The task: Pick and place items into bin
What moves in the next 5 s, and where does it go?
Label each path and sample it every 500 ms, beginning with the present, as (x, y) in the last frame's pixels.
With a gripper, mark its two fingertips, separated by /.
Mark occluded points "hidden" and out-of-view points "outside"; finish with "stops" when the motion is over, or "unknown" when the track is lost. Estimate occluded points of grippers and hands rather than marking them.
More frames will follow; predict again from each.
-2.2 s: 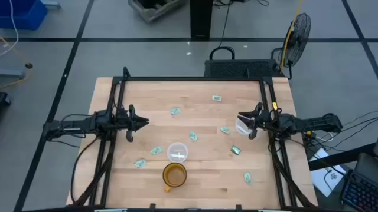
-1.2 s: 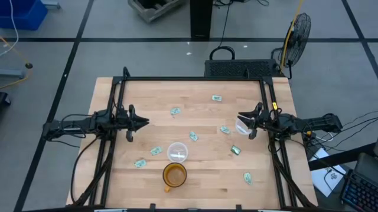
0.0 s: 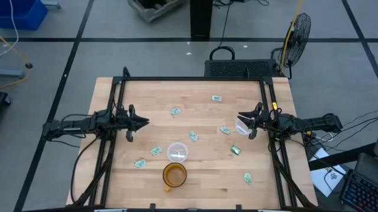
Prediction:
robot's left gripper: (149, 121)/(149, 123) (149, 121)/(149, 123) (149, 121)/(149, 123) (149, 120)/(149, 122) (148, 114)/(149, 117) (148, 113)/(148, 115) (151, 122)/(151, 124) (152, 117)/(152, 119) (150, 111)/(151, 112) (152, 103)/(153, 105) (155, 104)/(156, 106)
robot's right gripper: (238, 116)/(239, 114) (238, 116)/(239, 114) (238, 116)/(239, 114) (238, 116)/(239, 114) (238, 116)/(239, 114) (238, 116)/(239, 114) (238, 116)/(239, 114) (238, 115)/(239, 113) (242, 108)/(243, 105) (234, 90)/(237, 88) (223, 88)/(225, 86)

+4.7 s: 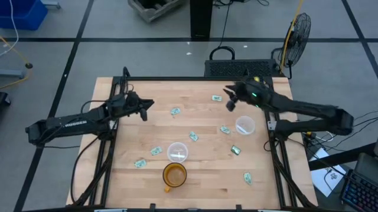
mint green wrapped candy: (217, 98) (217, 98) (217, 98) (217, 98) (217, 98) (218, 100) (222, 105) (225, 109) (230, 114) (237, 121) (242, 126)
robot's right gripper: (224, 88)/(225, 86) (223, 90)/(225, 89) (219, 93)/(223, 90) (220, 95)/(223, 93) (218, 95)/(222, 93) (218, 97)/(221, 95) (219, 97)/(220, 97) (218, 98)/(218, 98) (245, 116)/(245, 116) (248, 125)/(248, 125) (245, 127)/(246, 126)

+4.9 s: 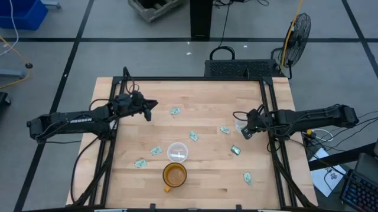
mint green wrapped candy: (175, 111) (175, 111) (175, 111) (175, 111) (175, 111) (175, 111) (175, 111) (175, 111) (180, 117) (174, 137) (175, 150)
robot's left gripper: (157, 101)/(158, 103) (157, 100)/(158, 102) (158, 99)/(159, 100) (160, 105)/(161, 106) (164, 112)/(165, 113) (170, 108)/(173, 111) (170, 109)/(174, 111) (171, 112)/(172, 113) (177, 117)/(177, 117) (170, 136)/(170, 136) (173, 147)/(173, 147)
robot's right gripper: (245, 127)/(246, 126) (245, 127)/(246, 126) (237, 123)/(238, 122) (233, 99)/(234, 98) (236, 88)/(238, 87) (233, 85)/(235, 84) (220, 89)/(221, 88) (219, 88)/(220, 87) stops

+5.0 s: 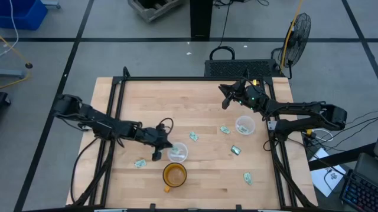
mint green wrapped candy: (140, 163) (140, 163) (140, 163) (140, 163) (140, 163) (140, 163) (140, 163) (140, 163) (144, 160) (152, 153) (162, 151)
robot's left gripper: (173, 147)/(173, 147) (176, 144)/(176, 148) (158, 135)/(158, 140) (138, 148)/(139, 152) (141, 157)/(142, 161) (141, 158)/(142, 162) (142, 159)/(143, 162) (139, 159)/(140, 161) (142, 162)/(142, 162) (154, 150)/(154, 150) (167, 138)/(167, 138)

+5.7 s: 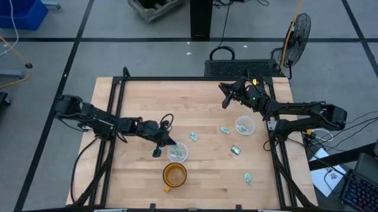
robot's left gripper: (176, 144)/(176, 145) (176, 144)/(175, 146) (181, 134)/(180, 139) (180, 121)/(181, 126) stops
robot's right gripper: (219, 85)/(220, 83) (218, 88)/(219, 86) (211, 105)/(213, 100) (214, 124)/(215, 118) (222, 135)/(223, 129) (225, 135)/(225, 129) (226, 135)/(226, 130) (226, 132)/(226, 132) (226, 121)/(226, 121) (246, 123)/(246, 123) (247, 127)/(247, 126)

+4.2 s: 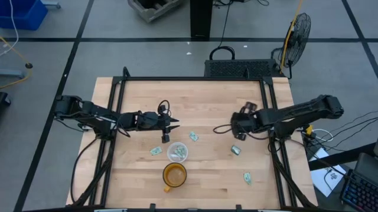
mint green wrapped candy: (156, 151) (156, 151) (156, 151) (156, 151) (156, 151) (156, 151) (156, 151) (157, 150) (161, 150) (168, 151) (174, 153)
robot's left gripper: (179, 121)/(180, 126) (179, 122)/(180, 127) (179, 122)/(180, 127) (180, 122)/(180, 126) (167, 126)/(168, 131) (149, 144)/(150, 148) (153, 149)/(153, 153) (153, 149)/(153, 151) (160, 144)/(160, 144) (173, 149)/(173, 149) (176, 144)/(176, 148)
robot's right gripper: (238, 118)/(238, 118) (245, 124)/(245, 124) (245, 126)/(246, 124) (213, 126)/(214, 122) (202, 133)/(202, 128) (197, 119)/(198, 113) (197, 119)/(198, 113) (197, 119)/(198, 114) (197, 119)/(198, 113) (197, 118)/(198, 113) (197, 128)/(197, 123)

